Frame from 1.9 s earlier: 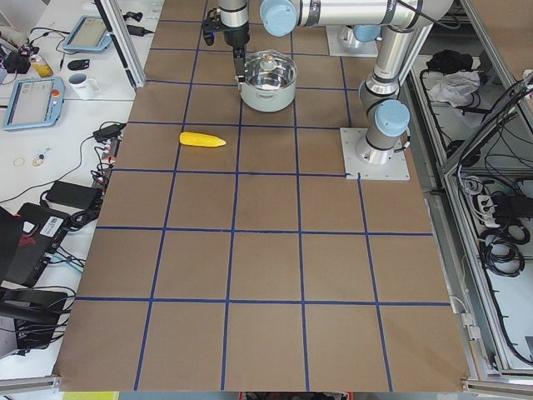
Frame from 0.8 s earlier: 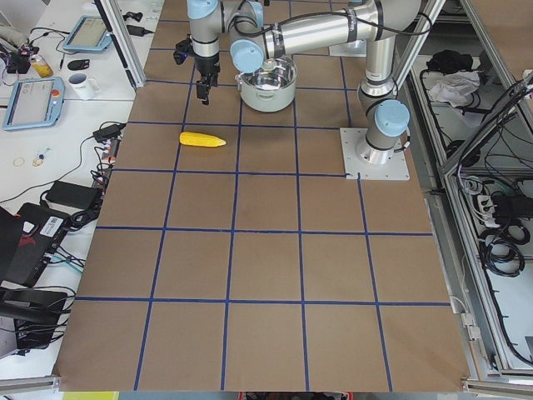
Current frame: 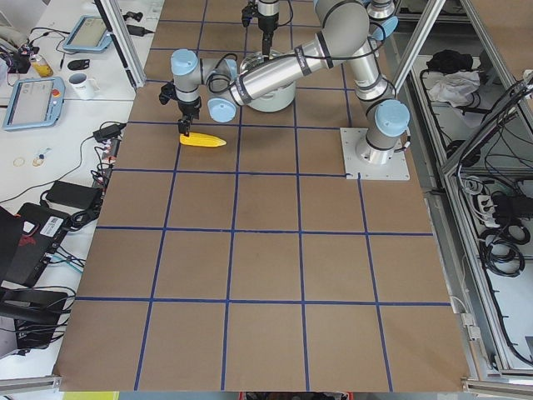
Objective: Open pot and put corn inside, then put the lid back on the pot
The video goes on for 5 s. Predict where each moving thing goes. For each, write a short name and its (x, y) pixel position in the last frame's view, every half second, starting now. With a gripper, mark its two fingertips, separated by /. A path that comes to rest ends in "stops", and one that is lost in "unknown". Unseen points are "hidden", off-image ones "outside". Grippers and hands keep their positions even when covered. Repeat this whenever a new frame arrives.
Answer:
yellow corn cob: (202, 140) (202, 140) (203, 141) (207, 129) (214, 109) (223, 90) (240, 83) (257, 75) (269, 72) (267, 79) (267, 82)
glass pot lid: (268, 68) (268, 68) (268, 68) (270, 53) (273, 26) (275, 3) hidden hidden hidden hidden hidden
robot's left gripper: (187, 137)/(196, 121) (191, 145)/(197, 129) (195, 149)/(199, 136) (201, 144)/(203, 136) (208, 124)/(208, 116) (220, 89)/(220, 83) (248, 66)/(248, 60) (264, 73)/(264, 67) (264, 76)/(265, 71) (264, 76)/(263, 65) (258, 73)/(258, 59)
robot's right gripper: (265, 61)/(268, 47) (266, 68)/(269, 54) (267, 67)/(269, 59) (266, 63)/(268, 55) (267, 37)/(269, 30) outside outside stops

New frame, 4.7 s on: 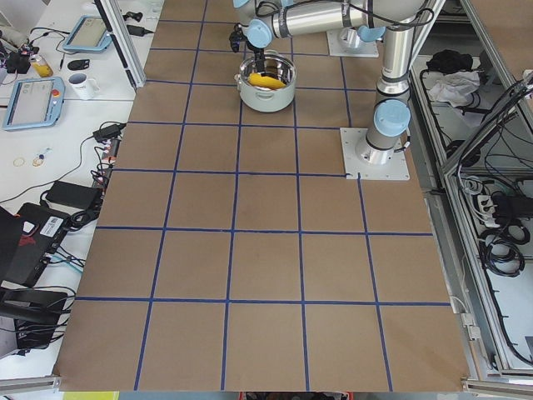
glass pot lid: hidden hidden (272, 15) (271, 34) (270, 49) (270, 61) (270, 65) (270, 67) stops
robot's left gripper: (263, 76)/(262, 61) (251, 71)/(252, 57) (237, 71)/(239, 56) stops
robot's right gripper: outside outside (273, 1)/outside (270, 35)/(272, 28) (270, 53)/(272, 45) (269, 58)/(271, 51) (269, 61)/(272, 54) (269, 62)/(271, 54) (267, 64)/(269, 57) stops

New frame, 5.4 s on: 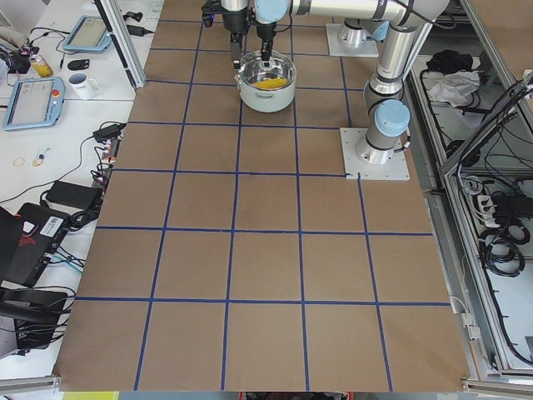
robot's right gripper: (266, 66)/(268, 58) (267, 66)/(269, 59) (267, 66)/(270, 59) (267, 66)/(269, 58) (262, 53)/(266, 40) (261, 6)/outside outside stops

